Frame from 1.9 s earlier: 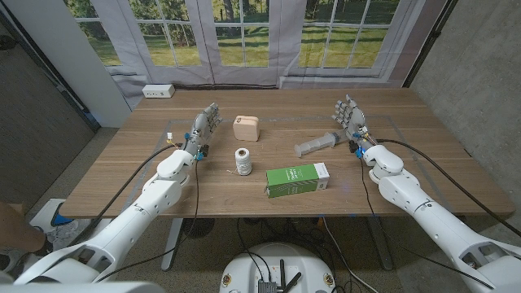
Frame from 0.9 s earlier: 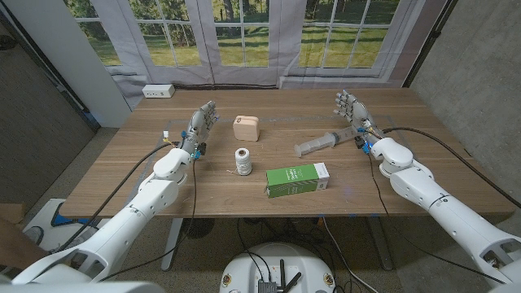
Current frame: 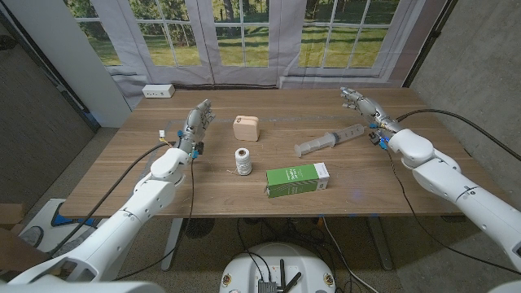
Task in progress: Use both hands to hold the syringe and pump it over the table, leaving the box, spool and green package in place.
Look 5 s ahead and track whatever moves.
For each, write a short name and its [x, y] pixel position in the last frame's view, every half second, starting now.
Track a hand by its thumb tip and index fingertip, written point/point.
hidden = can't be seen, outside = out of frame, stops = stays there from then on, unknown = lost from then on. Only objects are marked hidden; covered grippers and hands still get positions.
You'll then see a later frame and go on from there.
left robot hand: [208, 108]/[208, 100] [204, 108]/[205, 100] [202, 108]/[203, 99] [201, 107]/[201, 99] [199, 107]/[200, 99] [199, 108]/[200, 100] [199, 110]/[200, 102] [199, 111]/[200, 103] [197, 113]/[199, 105] stops
right robot hand: [343, 96]/[341, 88] [340, 94]/[339, 85] [338, 98]/[339, 86] [339, 107]/[338, 91] [341, 115]/[336, 94] [344, 120]/[335, 99] [348, 125]/[334, 104] [351, 130]/[334, 109] [351, 134]/[332, 114] [350, 139]/[332, 118] [350, 143]/[331, 122]

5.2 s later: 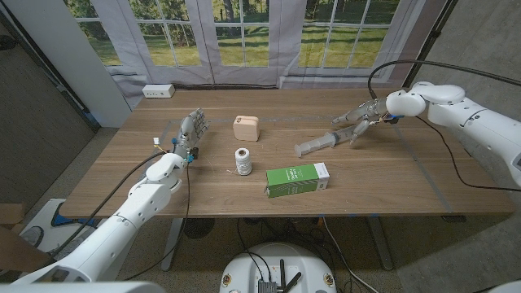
large clear plastic syringe: [330, 141] [330, 141] [330, 141] [330, 141] [331, 141] [332, 141] [330, 139] [328, 133] [326, 127] [324, 120] [321, 113]
left robot hand: [199, 116]/[200, 108] [199, 116]/[200, 109] [199, 117]/[200, 110] [200, 117]/[200, 110] [200, 118]/[201, 111] [200, 118]/[201, 112] [199, 118]/[201, 111] [198, 117]/[200, 110] [198, 114]/[200, 107] [200, 108]/[202, 101] [202, 102]/[204, 94]
right robot hand: [350, 144]/[331, 123] [351, 144]/[331, 126] [350, 143]/[334, 130] [350, 142]/[336, 131] [350, 141]/[337, 131] [350, 140]/[339, 132] [349, 138]/[339, 130] [347, 135]/[338, 125] [345, 131]/[337, 120] [344, 126]/[336, 116] [343, 121]/[334, 111]

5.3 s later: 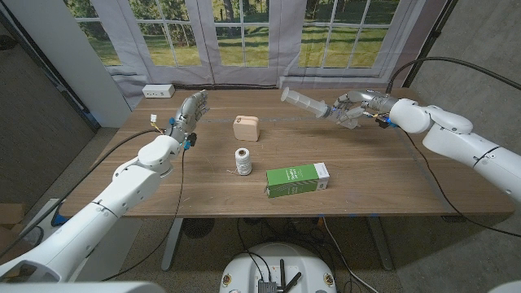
large clear plastic syringe: [320, 109] [316, 106] [311, 104] [307, 104] [306, 105] [306, 105] [305, 105] [305, 105] stops
left robot hand: [203, 98]/[205, 90] [209, 91]/[213, 81] [215, 83]/[219, 73] [219, 76]/[225, 64] [224, 70]/[232, 58] [230, 67]/[239, 56] [240, 67]/[248, 58] [255, 69]/[258, 59] [265, 71]/[266, 61] [271, 74]/[272, 62] [276, 76]/[278, 64]
right robot hand: [342, 118]/[333, 108] [336, 117]/[329, 106] [332, 117]/[324, 106] [329, 119]/[322, 108] [328, 120]/[321, 109] [327, 120]/[320, 109] [326, 119]/[319, 109] stops

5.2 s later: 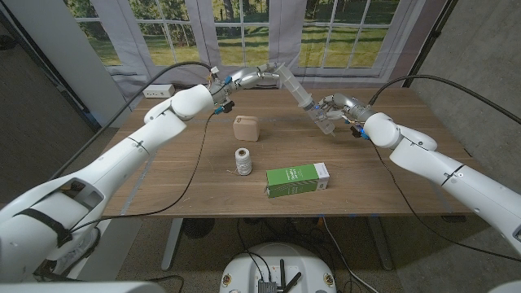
large clear plastic syringe: [305, 100] [306, 101] [308, 102] [310, 104] [310, 104] [311, 105] [311, 105] stops
left robot hand: [278, 77]/[280, 65] [279, 79]/[281, 68] [280, 83]/[281, 73] [281, 86]/[283, 77] [284, 87]/[285, 78] [285, 88]/[287, 80] [286, 90]/[288, 81] [287, 92]/[290, 83] [289, 94]/[292, 86] [291, 96]/[295, 88] [292, 97]/[296, 89]

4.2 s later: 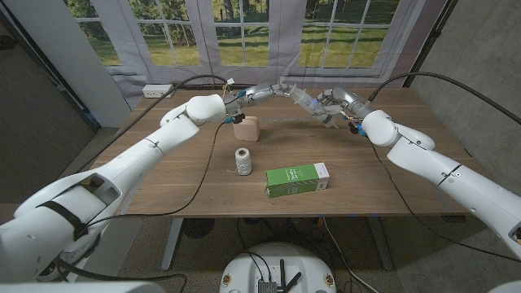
left robot hand: [290, 95]/[293, 87] [291, 97]/[296, 89] [293, 98]/[296, 90] [291, 95]/[294, 87] [290, 93]/[293, 85] [288, 91]/[291, 83] [280, 87]/[281, 78] [272, 83]/[270, 74] [258, 79]/[256, 71] [244, 78]/[242, 71] [231, 79]/[228, 73]

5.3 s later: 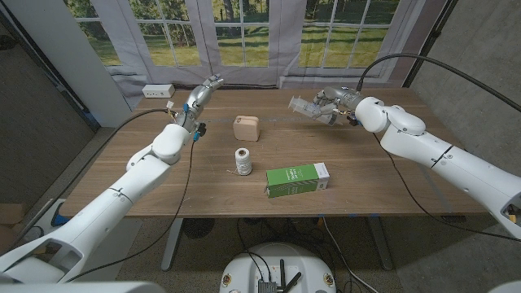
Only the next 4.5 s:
large clear plastic syringe: [313, 112] [313, 112] [314, 116] [315, 120] [314, 124] [314, 127] [314, 130] stops
left robot hand: [223, 81]/[220, 76] [215, 88]/[211, 85] [208, 97]/[205, 91] [204, 104]/[204, 98] [204, 112]/[204, 104] [204, 115]/[204, 106] stops
right robot hand: [318, 112]/[313, 102] [318, 112]/[313, 103] [318, 117]/[314, 106] [319, 122]/[315, 110] [318, 127]/[315, 115] [317, 131]/[314, 119] [317, 135]/[314, 121] [315, 137]/[314, 123] stops

